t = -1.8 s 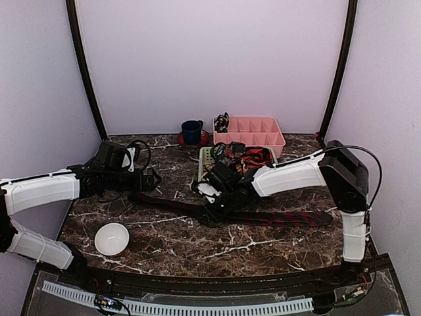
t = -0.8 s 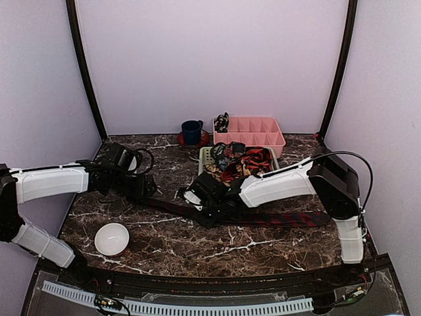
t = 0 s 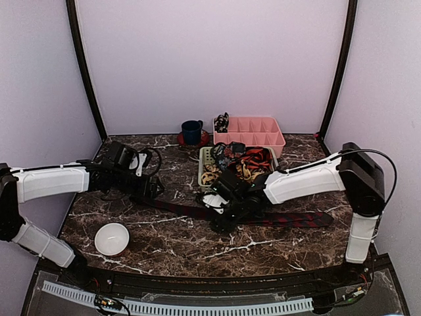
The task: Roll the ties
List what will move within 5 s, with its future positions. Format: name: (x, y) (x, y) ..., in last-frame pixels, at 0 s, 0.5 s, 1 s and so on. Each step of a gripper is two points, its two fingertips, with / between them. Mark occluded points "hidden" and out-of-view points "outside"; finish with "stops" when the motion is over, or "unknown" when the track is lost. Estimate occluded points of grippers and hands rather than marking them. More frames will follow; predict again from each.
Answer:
red and navy striped tie: (250, 219) (249, 218) (249, 218) (250, 218) (251, 217) (259, 215) (266, 213) (267, 213) (269, 214) (272, 214) (274, 216)
left gripper: (162, 192)/(164, 187) (175, 205)/(179, 198) (188, 217)/(193, 207) (194, 219)/(200, 211) (195, 219)/(201, 210) (197, 219)/(203, 210) (204, 219)/(209, 210) (198, 221)/(203, 212) (193, 223)/(199, 213) (198, 222)/(203, 213) (196, 225)/(201, 216)
right gripper: (218, 230)/(212, 223) (243, 226)/(240, 218) (265, 221)/(266, 212) (272, 219)/(274, 210) (279, 216)/(278, 207) (313, 212)/(307, 199) (328, 208)/(320, 193) (330, 207)/(322, 193) (333, 208)/(327, 194) (338, 208)/(331, 194) (340, 208)/(332, 193)

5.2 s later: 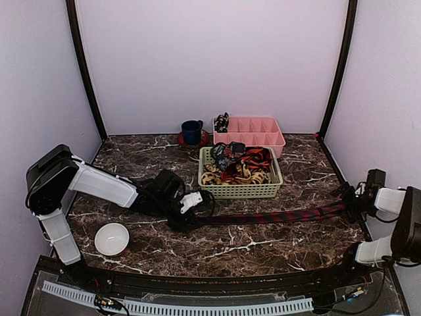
pale green basket of ties: (239, 172) (239, 172) (239, 172) (239, 172) (239, 172) (239, 172) (239, 172) (239, 172) (247, 172) (256, 177) (264, 181)
left gripper: (191, 228)/(196, 219) (188, 229)/(193, 221) (181, 206)/(184, 200) (171, 170)/(171, 167) (157, 168)/(156, 164) (150, 165)/(150, 161) (151, 168)/(150, 164) (151, 170)/(151, 167) (154, 174)/(153, 170) (164, 188)/(164, 184) (173, 199)/(172, 196)
right gripper: (341, 208)/(332, 193) (341, 208)/(332, 193) (311, 188)/(305, 179) (260, 173)/(260, 169) (198, 192)/(197, 186) (157, 214)/(152, 204) (156, 210)/(152, 202) (157, 204)/(153, 199) (177, 193)/(175, 189) (192, 204)/(192, 199) (204, 213)/(206, 208)

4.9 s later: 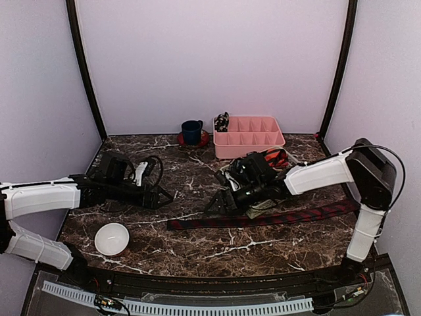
red and navy striped tie: (276, 219) (276, 219) (276, 219) (276, 219) (276, 219) (276, 219) (276, 219) (276, 220) (276, 222) (275, 226) (272, 230)
pale green basket of ties: (264, 181) (264, 182) (262, 180) (259, 177) (256, 174) (254, 171) stops
left gripper: (173, 200)/(172, 197) (171, 195)/(170, 192) (172, 194)/(171, 191) (175, 197)/(174, 193) (179, 204)/(182, 199) (184, 216)/(192, 207) (206, 224)/(213, 214) (218, 229)/(222, 219) (218, 231)/(221, 221) (213, 230)/(216, 220) (202, 228)/(205, 219)
right gripper: (204, 213)/(206, 208) (206, 209)/(208, 205) (218, 203)/(220, 198) (237, 196)/(238, 189) (256, 190)/(257, 184) (277, 186)/(276, 180) (294, 192)/(294, 184) (301, 199)/(301, 189) (301, 203)/(302, 194) (297, 203)/(297, 194) (282, 200)/(283, 193)

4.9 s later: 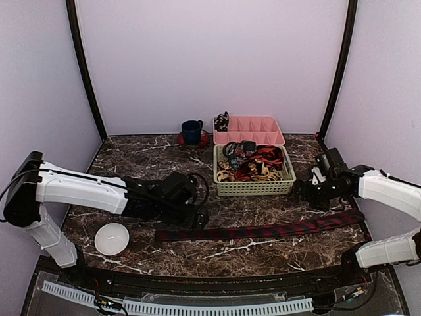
left gripper: (205, 227)/(209, 218) (180, 233)/(182, 224) (165, 237)/(169, 228) (168, 236)/(171, 228) (170, 235)/(172, 228) (172, 234)/(173, 229) (172, 234)/(173, 229) (172, 229)/(173, 225) (171, 226)/(172, 222) (173, 222)/(173, 219) (185, 225)/(185, 222)
right gripper: (289, 198)/(290, 191) (236, 214)/(236, 207) (202, 232)/(203, 226) (217, 232)/(217, 225) (221, 228)/(220, 221) (214, 232)/(214, 226) (213, 234)/(214, 229) (210, 234)/(210, 229) (206, 233)/(207, 229) (200, 233)/(201, 229) (208, 232)/(209, 228)

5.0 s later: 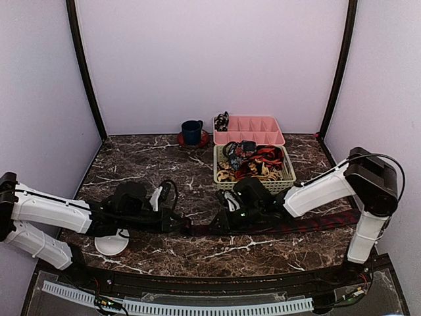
left gripper: (186, 225)/(186, 223) (201, 231)/(201, 227) (202, 232)/(202, 229) (202, 232)/(202, 229) (199, 228)/(203, 219) (189, 230)/(194, 218) (185, 238)/(188, 223) (190, 241)/(191, 225) (191, 235)/(193, 227) (190, 236)/(191, 227) (183, 243)/(187, 226)
right gripper: (209, 232)/(209, 228) (214, 229)/(214, 224) (208, 228)/(208, 223) (203, 229)/(203, 224) (204, 230)/(204, 226) (203, 229)/(203, 225) (201, 228)/(201, 225) (200, 228)/(200, 225) (200, 228)/(200, 225) (198, 229)/(198, 226) (201, 232)/(201, 229)

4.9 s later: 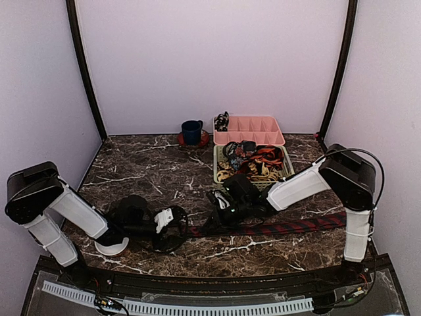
left gripper: (183, 244)/(187, 226) (182, 238)/(185, 228) (197, 234)/(199, 228) (203, 234)/(204, 229) (204, 235)/(204, 229) (204, 238)/(206, 228) (203, 247)/(206, 227) (208, 238)/(209, 229) (208, 236)/(210, 229) (204, 240)/(205, 228) (200, 243)/(201, 226)
right gripper: (201, 232)/(201, 229) (201, 232)/(201, 229) (204, 232)/(204, 228) (206, 232)/(206, 228) (206, 230)/(206, 226) (205, 228)/(205, 224) (205, 228)/(205, 224) (207, 229)/(207, 225) (210, 229)/(210, 225) (212, 231)/(212, 227) (214, 233)/(214, 229)

